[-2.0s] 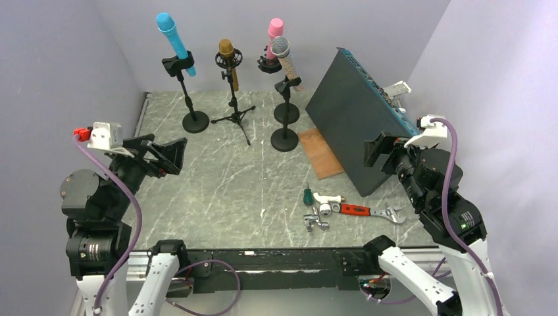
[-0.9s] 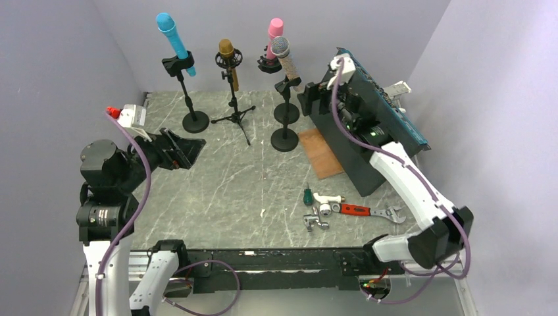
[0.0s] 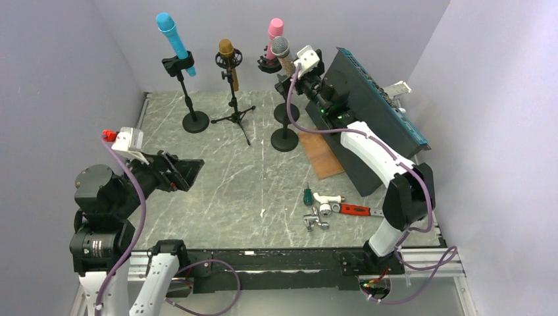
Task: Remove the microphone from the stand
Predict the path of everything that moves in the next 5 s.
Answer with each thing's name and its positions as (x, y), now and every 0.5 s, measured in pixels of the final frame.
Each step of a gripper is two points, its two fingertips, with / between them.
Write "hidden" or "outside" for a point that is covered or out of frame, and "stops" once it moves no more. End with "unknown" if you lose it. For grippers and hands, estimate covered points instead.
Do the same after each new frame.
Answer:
glittery microphone with silver head: (288, 64) (289, 64) (283, 67) (270, 90) (253, 124) (260, 133) (265, 132) (266, 133) (265, 138) (267, 151) (272, 171)
black round-base stand with clip: (285, 118) (285, 118) (284, 119) (276, 137) (260, 180) (257, 188) stops
robot's left gripper: (178, 156)/(202, 159) (181, 166)/(203, 167) (195, 174)/(212, 174) (203, 179)/(218, 178) (206, 177)/(219, 177) (227, 173)/(241, 179) (240, 158)/(263, 173) (249, 155)/(267, 171) (255, 162)/(259, 166) (253, 160)/(260, 165) (244, 155)/(266, 167)
robot's right gripper: (278, 75)/(299, 58) (282, 66)/(297, 56) (276, 67)/(285, 60) (261, 88)/(270, 79) (240, 128)/(249, 118) (252, 140)/(261, 131) (254, 139)/(265, 132) (255, 139)/(266, 132) (256, 140)/(266, 133) (273, 126)/(285, 121) (297, 139)/(308, 135)

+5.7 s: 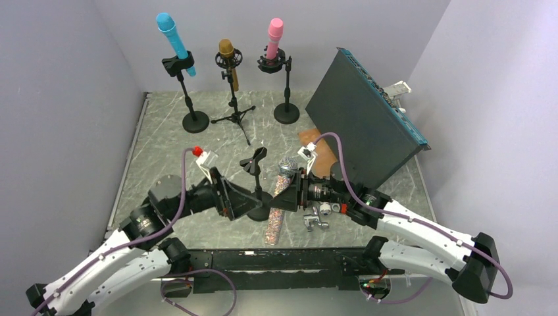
glittery microphone with silver head: (279, 200) (275, 196) (274, 196) (272, 195) (260, 178) (210, 160) (160, 143) (158, 171) (154, 199) (152, 213) (152, 215)
robot's left gripper: (251, 192)/(261, 202) (259, 203)/(266, 210) (272, 213)/(278, 217) (272, 214)/(276, 217) (260, 198)/(263, 204) (181, 162)/(192, 161) (165, 164)/(177, 162) (170, 197)/(177, 189) (170, 214)/(172, 204) (167, 221)/(167, 211) (166, 223)/(167, 200)
robot's right gripper: (268, 202)/(272, 199) (262, 196)/(265, 195) (263, 195)/(265, 195) (265, 197)/(270, 196) (289, 179)/(301, 170) (294, 178)/(310, 172) (291, 179)/(309, 173) (294, 180)/(311, 175) stops

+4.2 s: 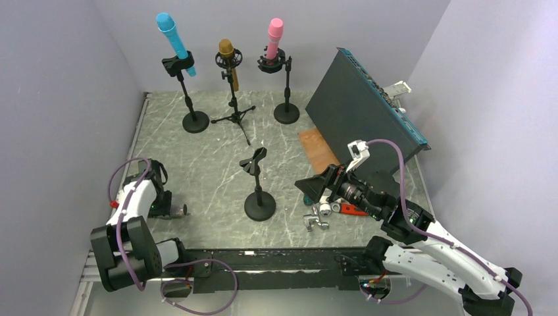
black round-base stand with clip: (258, 188) (258, 188) (258, 188) (258, 188) (258, 188) (258, 188) (258, 188) (259, 195) (259, 199) (259, 199) (276, 179)
robot's left gripper: (167, 217)/(168, 208) (166, 222)/(167, 206) (167, 223)/(168, 198) (177, 189)/(187, 168) (230, 168)/(237, 172) (250, 165)/(257, 166) (245, 169)/(256, 170) (225, 183)/(237, 187) (219, 194)/(232, 197) (218, 198)/(231, 200) (216, 200)/(229, 202)
robot's right gripper: (296, 181)/(313, 176) (295, 182)/(312, 178) (289, 185)/(307, 181) (264, 190)/(279, 186) (260, 152)/(273, 154) (256, 152)/(267, 154) (252, 152)/(257, 153) (256, 164)/(260, 164) (259, 171)/(263, 172) (260, 171)/(265, 172) (278, 148)/(283, 151)

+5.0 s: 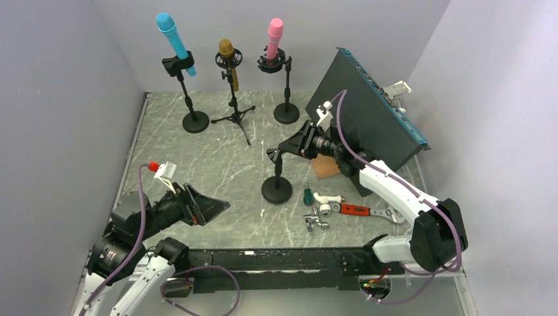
black round-base stand with clip: (277, 177) (288, 164) (295, 159) stops
pink microphone: (274, 41) (274, 41) (274, 41) (274, 41) (274, 41) (274, 41) (274, 35) (274, 29) (277, 18) (297, 54) (263, 143)
robot's left gripper: (216, 200)/(229, 203) (214, 201)/(228, 203) (213, 202)/(227, 204) (212, 204)/(225, 206) (211, 205)/(225, 207) (214, 202)/(230, 202) (215, 196)/(231, 197) (220, 197)/(236, 197) (217, 200)/(232, 200) (214, 204)/(227, 204) (209, 212)/(221, 213)
robot's right gripper: (280, 146)/(285, 148) (294, 130)/(300, 133) (294, 131)/(304, 136) (304, 105)/(326, 111) (299, 103)/(325, 100) (276, 70)/(300, 63) (264, 43)/(287, 36) (269, 41)/(278, 38) (270, 16)/(279, 13) (287, 63)/(295, 58) (252, 149)/(256, 145)

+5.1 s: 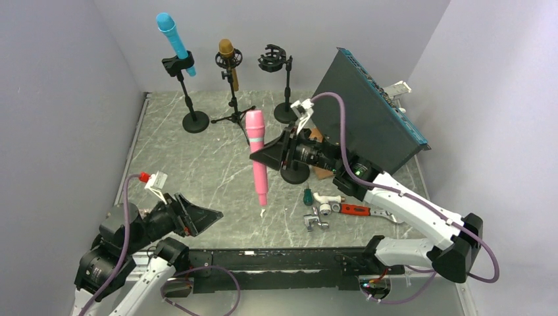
pink microphone: (258, 156) (254, 173) (251, 181) (249, 190) (249, 190) (243, 189) (204, 193) (187, 192) (172, 189) (157, 187) (155, 188)
robot's left gripper: (209, 211)/(221, 212) (207, 205)/(222, 210) (235, 207)/(243, 210) (252, 209)/(260, 213) (259, 208)/(264, 210) (251, 205)/(256, 206) (215, 208)/(222, 207) (198, 207)/(207, 205) (184, 192)/(191, 187) (172, 195)/(175, 187) (169, 198)/(171, 191)
robot's right gripper: (251, 155)/(255, 151) (243, 182)/(248, 179) (241, 188)/(245, 186) (241, 186)/(246, 184) (242, 186)/(247, 185) (241, 187)/(253, 183) (250, 184)/(268, 176) (263, 177)/(282, 169) (279, 175)/(298, 167) (286, 179)/(306, 171) (305, 176)/(323, 168)

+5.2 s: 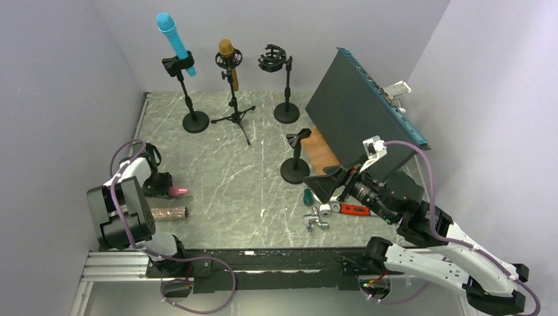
robot's left gripper: (169, 197)/(170, 190) (168, 199)/(171, 183) (160, 200)/(166, 177) (158, 192)/(165, 166) (179, 175)/(194, 157) (184, 156)/(202, 147) (184, 175)/(204, 169) (191, 173)/(210, 171) (199, 178)/(216, 178) (196, 175)/(214, 173) (195, 179)/(212, 174)
robot's right gripper: (305, 177)/(323, 168) (303, 180)/(322, 168) (299, 186)/(318, 170) (293, 193)/(311, 176) (286, 169)/(310, 157) (267, 95)/(297, 89) (274, 72)/(299, 68) (279, 80)/(300, 74) (273, 86)/(289, 80) (280, 77)/(282, 76) (279, 50)/(281, 49)

